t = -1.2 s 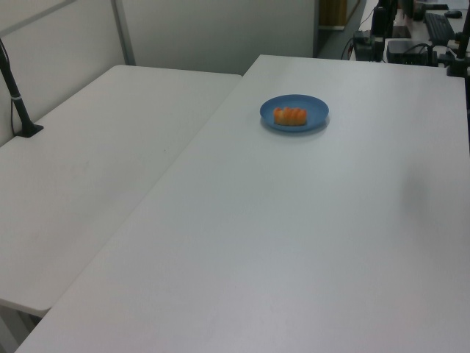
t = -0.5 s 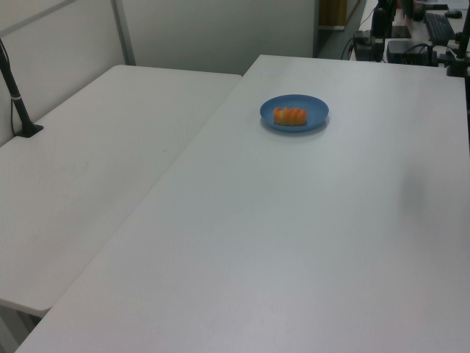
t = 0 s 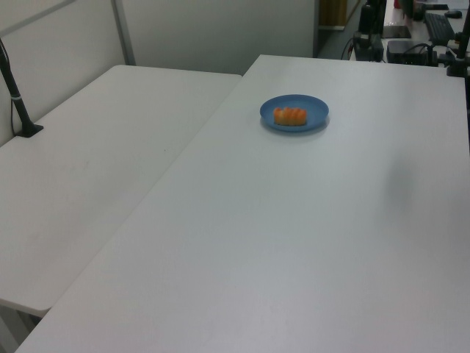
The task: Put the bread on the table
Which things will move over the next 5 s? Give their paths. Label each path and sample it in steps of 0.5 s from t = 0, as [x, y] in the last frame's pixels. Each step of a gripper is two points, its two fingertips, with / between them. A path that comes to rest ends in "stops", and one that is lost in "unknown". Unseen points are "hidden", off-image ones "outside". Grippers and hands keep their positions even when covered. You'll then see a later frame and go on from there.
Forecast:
orange bread roll: [290, 116] [290, 116] [290, 116] [290, 116] [290, 116] [290, 116] [290, 116] [287, 114] [288, 103] [294, 88] [320, 75]
gripper: [373, 34]/[364, 47] [354, 38]/[342, 51] [328, 53]/[317, 67] [306, 79]/[296, 95] [295, 97]/[286, 113] [292, 105]/[283, 120] [289, 109]/[283, 119] [285, 109]/[282, 114] [283, 105]/[281, 107] [289, 84]/[288, 87] [311, 69]/[309, 72]

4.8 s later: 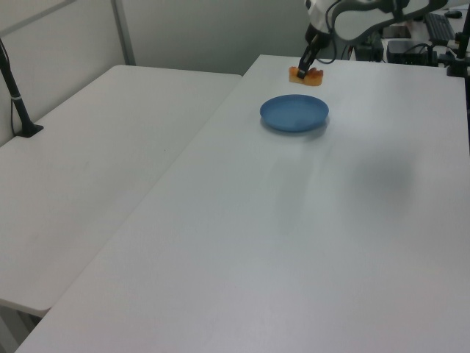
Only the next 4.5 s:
orange bread roll: [305, 76] [343, 74] [380, 92] [389, 109] [393, 120] [393, 124] stops
gripper: [302, 74]/[300, 77] [338, 71]/[336, 74] [375, 90]/[374, 92] [386, 108]/[384, 111] [388, 117]/[387, 121] [390, 119]/[387, 126] [391, 104]/[386, 117] [375, 63]/[368, 77] [372, 46]/[361, 61] [370, 38]/[360, 52]

